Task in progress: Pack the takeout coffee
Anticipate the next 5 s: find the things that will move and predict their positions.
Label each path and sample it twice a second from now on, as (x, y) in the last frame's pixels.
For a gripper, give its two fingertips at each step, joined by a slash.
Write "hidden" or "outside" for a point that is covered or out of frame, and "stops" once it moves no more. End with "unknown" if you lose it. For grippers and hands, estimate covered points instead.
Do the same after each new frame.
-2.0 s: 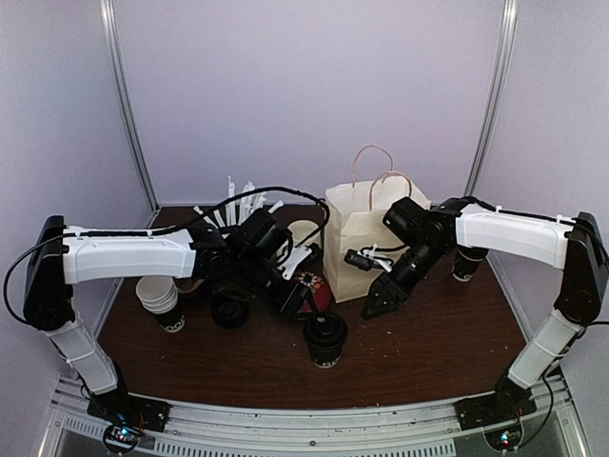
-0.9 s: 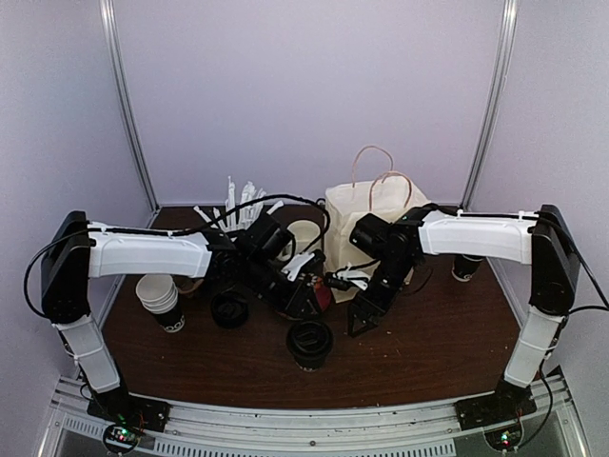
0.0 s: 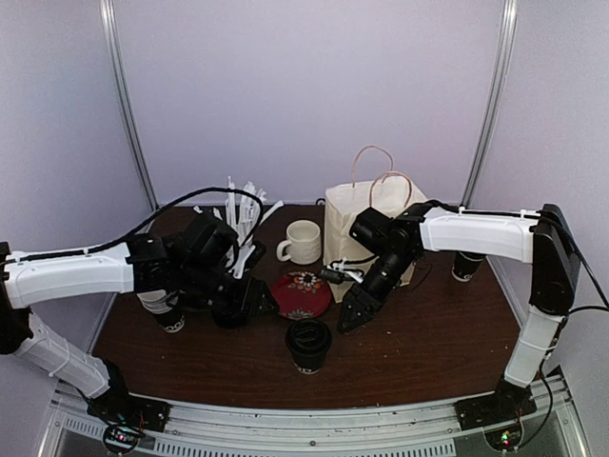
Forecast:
black lidded coffee cup: (308, 346) (308, 346) (309, 347) (309, 348) (308, 350) (306, 352) (301, 355) (299, 357) (299, 357) (299, 358) (302, 351)
robot's left gripper: (261, 310)/(279, 311) (273, 336)/(289, 333) (276, 339)/(291, 336) (277, 341)/(292, 339) (271, 333)/(286, 334) (271, 326)/(287, 331) (267, 299)/(285, 307) (208, 215)/(235, 223) (205, 218)/(231, 224) (206, 222)/(233, 229) (206, 223)/(233, 230)
robot's right gripper: (340, 331)/(348, 324) (335, 326)/(343, 322) (330, 329)/(338, 325) (328, 331)/(336, 327) (326, 334)/(334, 330) (326, 337)/(334, 331) (325, 327)/(333, 317) (318, 333)/(314, 299) (306, 363)/(294, 323) (304, 367)/(293, 332) (303, 361)/(295, 330)

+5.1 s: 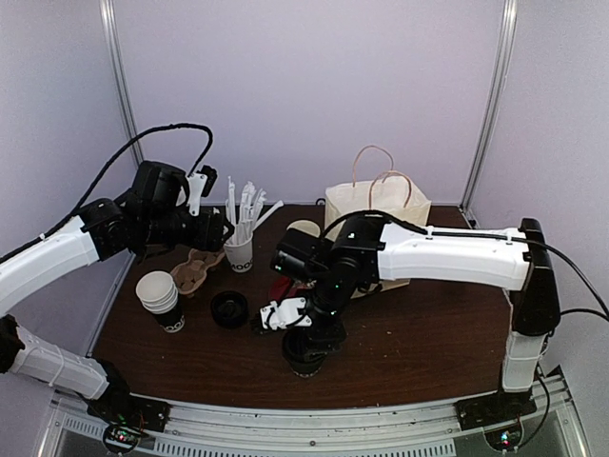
black lidded coffee cup: (304, 349) (388, 314) (462, 293) (485, 291) stops
robot's left gripper: (206, 223)/(233, 230) (211, 225)/(238, 231) (222, 215)/(248, 221) (224, 215)/(249, 221) (221, 214)/(245, 222) (174, 244)/(193, 251) (184, 259)/(197, 263) (190, 262)/(203, 267) (182, 260)/(195, 266) (177, 263)/(190, 267) (169, 266)/(182, 271)
robot's right gripper: (308, 358)/(301, 327) (393, 303)/(398, 279) (467, 280)/(483, 267) (478, 278)/(499, 269) (478, 221)/(496, 212) (424, 221)/(437, 206) (419, 229)/(432, 212) (417, 228)/(430, 212) (415, 230)/(429, 215) (413, 235)/(426, 221) (412, 237)/(426, 222)

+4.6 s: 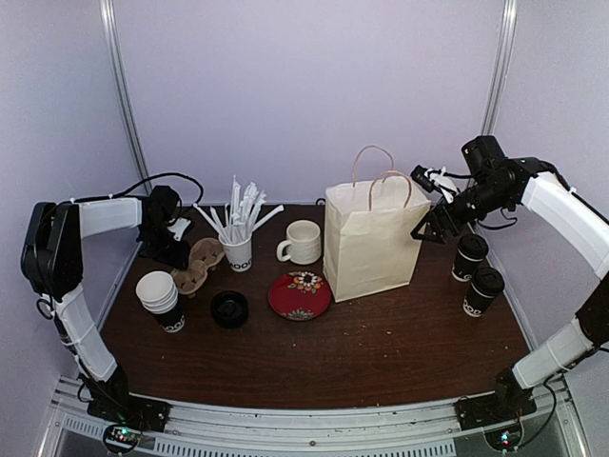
cream paper bag: (374, 239) (374, 239) (374, 239) (374, 239) (374, 239) (374, 239) (374, 239) (374, 239) (374, 239) (377, 241) (382, 252)
brown cardboard cup carrier: (197, 267) (197, 267) (194, 267) (191, 267) (191, 267) (192, 266) (192, 264) (182, 254) (166, 233) (178, 203) (253, 178)
robot's left gripper: (174, 264)/(187, 268) (167, 269)/(180, 273) (155, 271)/(169, 275) (176, 240)/(187, 244) (181, 260)/(191, 265) (181, 267)/(191, 272) (185, 268)/(192, 271) (174, 252)/(181, 256) (163, 242)/(171, 245) (169, 191)/(177, 195) (244, 171)/(249, 179)
robot's right gripper: (413, 235)/(426, 221) (412, 237)/(425, 222) (411, 237)/(424, 223) (408, 238)/(422, 225) (408, 238)/(421, 224) (406, 237)/(419, 224) (405, 238)/(419, 225) (417, 196)/(430, 182) (387, 173)/(400, 159) (380, 164)/(380, 164) (395, 185)/(395, 185)

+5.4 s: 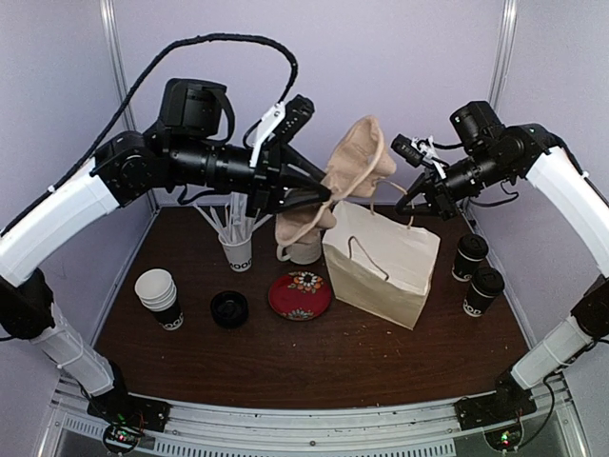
cream paper bag: (380, 264) (380, 286) (388, 306) (405, 316) (405, 318) (401, 313) (397, 323) (398, 313) (387, 309) (379, 307) (370, 307)
brown cardboard cup carrier: (336, 182) (382, 204) (407, 231) (418, 261) (422, 264) (422, 258) (418, 289) (410, 293) (402, 291) (394, 290) (384, 293)
robot's left gripper: (326, 182)/(328, 194) (369, 204)/(369, 219) (391, 229)/(389, 247) (407, 259)/(405, 275) (416, 262)/(413, 278) (413, 250)/(410, 268) (404, 278)/(400, 294) (392, 285)/(389, 300) (382, 285)/(380, 299) (378, 282)/(376, 296) (367, 285)/(366, 298)
robot's right gripper: (397, 211)/(397, 211) (404, 230)/(404, 230) (414, 233)/(414, 233) (415, 249)/(415, 249) (415, 249)/(415, 249) (416, 244)/(416, 244) (412, 244)/(412, 244) (412, 243)/(410, 241) (432, 229)/(423, 214) (431, 247)/(436, 243) (400, 280)/(409, 274)

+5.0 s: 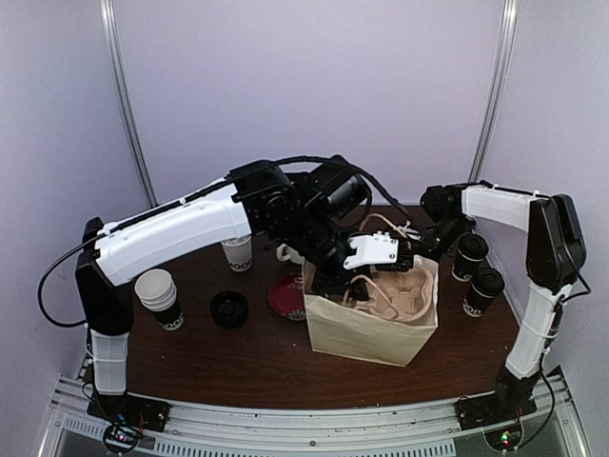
cream paper bag: (369, 308) (362, 315) (358, 320) (354, 321) (352, 318) (352, 316) (351, 315) (349, 316) (347, 317) (344, 315) (335, 318)
brown cardboard cup carrier: (383, 293) (377, 300) (371, 305) (366, 309) (364, 302) (362, 293) (359, 290) (357, 292) (353, 297) (349, 301) (339, 312)
robot's left gripper: (367, 285)/(365, 298) (362, 290)/(360, 303) (356, 301)/(353, 313) (352, 304)/(349, 317) (347, 300)/(345, 312) (348, 289)/(348, 301) (345, 288)/(346, 299) (345, 290)/(345, 301) (345, 291)/(345, 302) (339, 305)/(338, 316) (331, 310)/(330, 321)
robot's right gripper: (398, 283)/(406, 277) (369, 313)/(372, 306) (368, 322)/(367, 315) (395, 302)/(396, 291) (463, 269)/(456, 244) (445, 301)/(425, 270) (399, 308)/(385, 269) (416, 373)/(379, 335) (426, 390)/(386, 357) (434, 375)/(388, 331) (474, 295)/(447, 239)

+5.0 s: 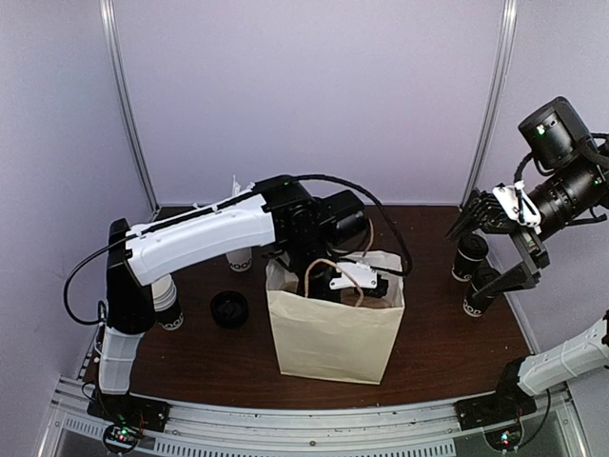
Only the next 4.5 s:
cream paper bag: (334, 318) (330, 317) (332, 316) (334, 315) (327, 317) (327, 317) (327, 317) (327, 316) (313, 291) (310, 295)
brown cardboard cup carrier: (338, 313) hidden hidden hidden hidden hidden hidden hidden hidden (310, 314)
robot's left gripper: (331, 310)/(330, 321) (324, 322)/(322, 333) (326, 337)/(324, 347) (326, 332)/(325, 353) (336, 296)/(336, 323) (338, 251)/(338, 282) (294, 181)/(301, 213) (331, 226)/(331, 229) (318, 209)/(318, 209) (315, 217)/(315, 218)
robot's right gripper: (474, 295)/(447, 239) (451, 288)/(435, 243) (440, 281)/(425, 241) (435, 278)/(421, 239) (427, 273)/(414, 237) (425, 260)/(415, 229) (435, 237)/(435, 217) (442, 244)/(446, 230) (467, 257)/(478, 246) (483, 275)/(499, 257)

